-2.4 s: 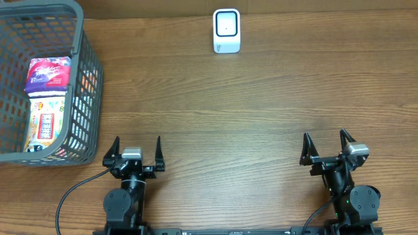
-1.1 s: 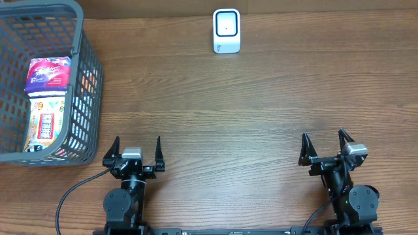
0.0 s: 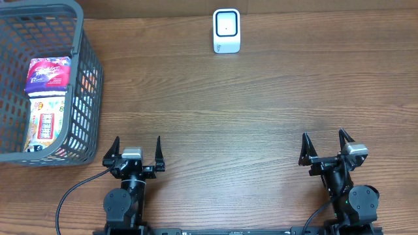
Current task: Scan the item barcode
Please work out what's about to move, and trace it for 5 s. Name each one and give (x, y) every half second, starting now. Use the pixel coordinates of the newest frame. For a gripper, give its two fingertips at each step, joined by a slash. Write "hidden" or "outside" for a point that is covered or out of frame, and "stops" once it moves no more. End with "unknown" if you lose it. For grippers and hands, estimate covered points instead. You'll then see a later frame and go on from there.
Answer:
robot's left gripper: (120, 137)/(155, 137) (120, 137)/(155, 137) (120, 137)/(155, 137) (120, 137)/(155, 137) (120, 137)/(155, 137) (120, 137)/(155, 137) (119, 137)/(155, 137) (115, 134)/(152, 134) (110, 126)/(149, 127) (132, 103)/(168, 112) (94, 42)/(140, 48)

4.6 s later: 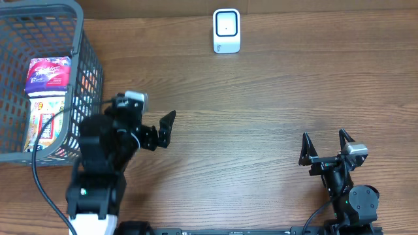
pink and purple soft pack: (48, 76) (48, 76) (48, 76) (48, 76) (48, 76) (49, 75) (49, 75) (50, 75) (45, 69) (35, 45) (107, 46)
robot's left gripper: (134, 103)/(170, 112) (67, 30)/(117, 33) outside outside/(21, 58) (14, 92)/(37, 68) (41, 97)/(61, 74) (46, 89)/(56, 77) (49, 92)/(61, 75) (57, 84)/(58, 84) (2, 41)/(2, 41) (105, 55)/(106, 55)

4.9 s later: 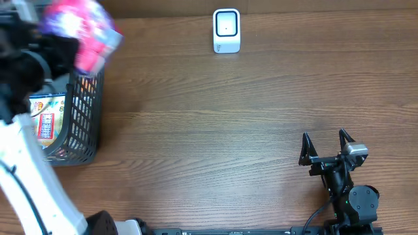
pink and purple soft pack: (81, 37) (210, 82) (238, 116) stops
white tube with gold cap: (79, 123) (79, 123) (79, 123) (79, 123) (79, 123) (79, 123) (79, 123) (77, 122) (75, 108) (83, 60) (162, 46)
robot's left gripper: (80, 47)/(81, 47) (197, 82)/(197, 82) (218, 114)/(236, 120) (87, 21)/(132, 17) (2, 91)/(33, 66) (56, 113)/(81, 99) (73, 121)/(89, 113) (82, 123)/(84, 122) (71, 110)/(71, 110) (48, 43)/(49, 43) (160, 38)/(160, 38)

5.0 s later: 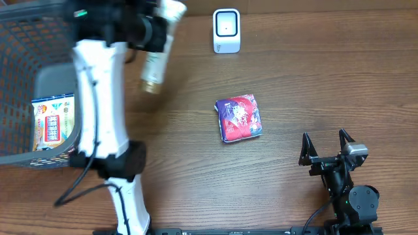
pink and purple soft pack: (238, 117) (248, 125) (252, 129) stops
white tube with gold cap: (162, 46) (205, 90) (222, 107) stops
robot's left gripper: (160, 38)/(160, 38) (216, 95)/(216, 95) (198, 71)/(228, 81) outside/(24, 38) outside/(29, 69) outside outside outside outside (18, 125)/(47, 103) (32, 121)/(65, 110)

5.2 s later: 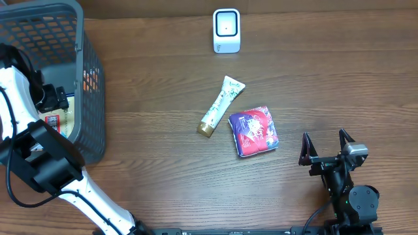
grey plastic basket: (48, 84) (48, 84) (48, 84) (48, 84) (48, 84) (48, 84) (48, 84) (48, 84) (48, 84) (48, 84) (46, 76)
yellow packet with blue edges: (54, 127) (54, 127) (49, 124) (35, 73) (104, 48) (212, 69) (241, 114) (243, 99) stops
robot's left gripper: (30, 118)/(64, 109) (44, 129)/(75, 122) (56, 126)/(56, 126) (16, 51)/(16, 51) (118, 16)/(118, 16) (219, 67)/(219, 67) (247, 112)/(248, 114) (232, 56)/(261, 76) (33, 30)/(76, 11) (14, 60)/(35, 30) (64, 79)/(79, 53)

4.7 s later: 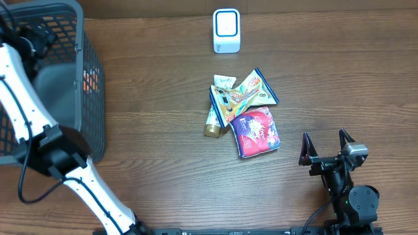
grey plastic basket: (48, 84) (44, 70) (45, 70) (46, 70) (46, 70) (46, 70) (47, 72) (53, 80) (59, 85) stops
small orange packet: (90, 80) (88, 70) (88, 70) (88, 69) (88, 69) (88, 69) (90, 72) (98, 81) (106, 90) stops
robot's left gripper: (39, 70)/(56, 41) (73, 85)/(87, 59) (73, 95)/(88, 71) (66, 99)/(84, 73) (53, 77)/(53, 77) (48, 119)/(48, 119) (52, 131)/(52, 131) (52, 149)/(52, 149) (35, 160)/(35, 160) (25, 140)/(39, 111) (40, 92)/(52, 60)

